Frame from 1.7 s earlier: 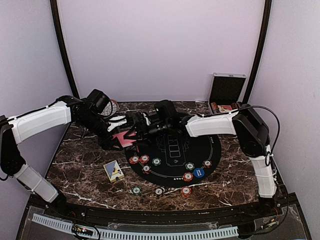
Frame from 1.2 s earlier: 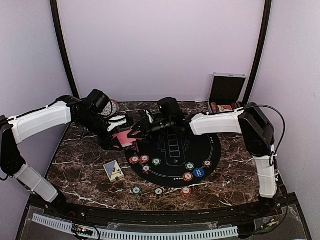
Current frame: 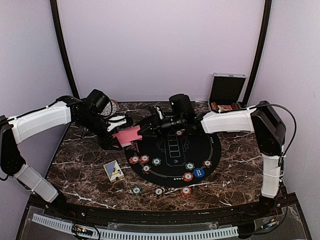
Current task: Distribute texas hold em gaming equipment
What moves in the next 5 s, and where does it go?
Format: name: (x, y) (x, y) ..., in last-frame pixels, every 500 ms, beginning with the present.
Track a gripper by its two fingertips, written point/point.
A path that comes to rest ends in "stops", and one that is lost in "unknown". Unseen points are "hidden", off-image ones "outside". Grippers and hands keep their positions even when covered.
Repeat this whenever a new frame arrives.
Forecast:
red-backed playing card: (127, 135) (160, 113) (173, 112) (173, 123) (174, 123) hidden hidden hidden hidden hidden hidden
red-backed playing card: hidden (122, 139) (122, 139) (122, 139) (122, 140) (124, 136) stops
robot's left gripper: (118, 137)/(121, 149) (118, 137)/(121, 149) (118, 137)/(120, 149) (118, 138)/(120, 150) (118, 138)/(121, 150) (121, 135)/(124, 146) (122, 135)/(125, 146) (123, 133)/(126, 144) (123, 133)/(126, 144) (123, 133)/(126, 144) (122, 136)/(125, 147)
robot's right gripper: (139, 133)/(139, 134) (166, 113)/(166, 113) (178, 116)/(178, 116) (178, 117)/(183, 121) (172, 112)/(182, 117) (142, 127)/(151, 134) (131, 132)/(139, 140) (121, 135)/(129, 143) (123, 136)/(131, 143) (129, 133)/(136, 139) (133, 131)/(137, 136)

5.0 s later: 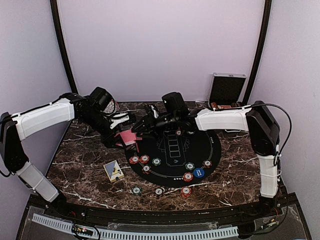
red-backed playing card: (126, 136) (126, 136) (126, 137) (127, 136) (127, 136) (127, 136) (127, 135) (129, 135) (158, 135) (176, 154) (179, 159)
robot's right gripper: (133, 131)/(137, 135) (132, 130)/(135, 133) (131, 131)/(134, 134) (133, 134)/(138, 138) (130, 134)/(136, 139) (132, 136)/(134, 138) (132, 133)/(134, 135) (134, 134)/(134, 134) (168, 135)/(168, 135) (184, 155)/(184, 155) (185, 152)/(190, 154)

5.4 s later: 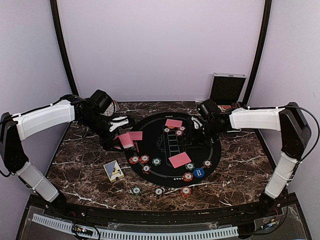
red-backed playing card: (124, 140) (125, 140) (125, 139) (125, 139) (125, 139) (127, 138) (127, 137) (127, 136) (136, 130) (143, 125) (133, 133)
robot's right gripper: (178, 144)/(188, 146) (134, 135)/(143, 142) (128, 137)/(136, 145) (121, 137)/(128, 145) (122, 140)/(129, 148) (129, 138)/(135, 144) (132, 134)/(135, 137) (134, 136)/(134, 136) (149, 125)/(149, 125) (150, 124)/(150, 124) (137, 132)/(138, 133)

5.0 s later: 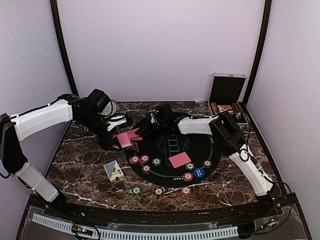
robot's right gripper: (137, 133)/(138, 134) (139, 130)/(145, 134) (144, 129)/(151, 135) (131, 136)/(138, 142) (125, 138)/(132, 145) (118, 138)/(125, 146) (125, 137)/(130, 143) (129, 135)/(131, 138) (132, 136)/(133, 137) (135, 130)/(135, 131) (145, 124)/(147, 128)

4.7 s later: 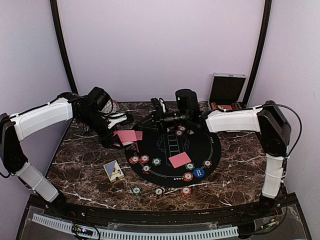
red-backed playing card: (125, 136) (125, 136) (125, 136) (125, 135) (132, 129) (148, 121) (168, 116) (170, 122) stops
robot's right gripper: (139, 124)/(139, 125) (142, 126)/(145, 131) (136, 134)/(139, 139) (132, 137)/(133, 140) (136, 135)/(136, 135) (158, 119)/(158, 119) (175, 120)/(175, 120) (176, 122)/(179, 125) (169, 110)/(178, 117) (136, 135)/(145, 141) (128, 140)/(137, 146)

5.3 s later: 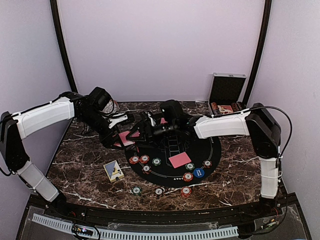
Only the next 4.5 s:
robot's right gripper: (127, 138)/(136, 145) (121, 137)/(129, 145) (122, 140)/(130, 148) (130, 136)/(137, 143) (130, 134)/(138, 141) (124, 141)/(132, 148) (132, 135)/(139, 141) (132, 126)/(137, 132) (133, 131)/(137, 136) (131, 139)/(135, 143)

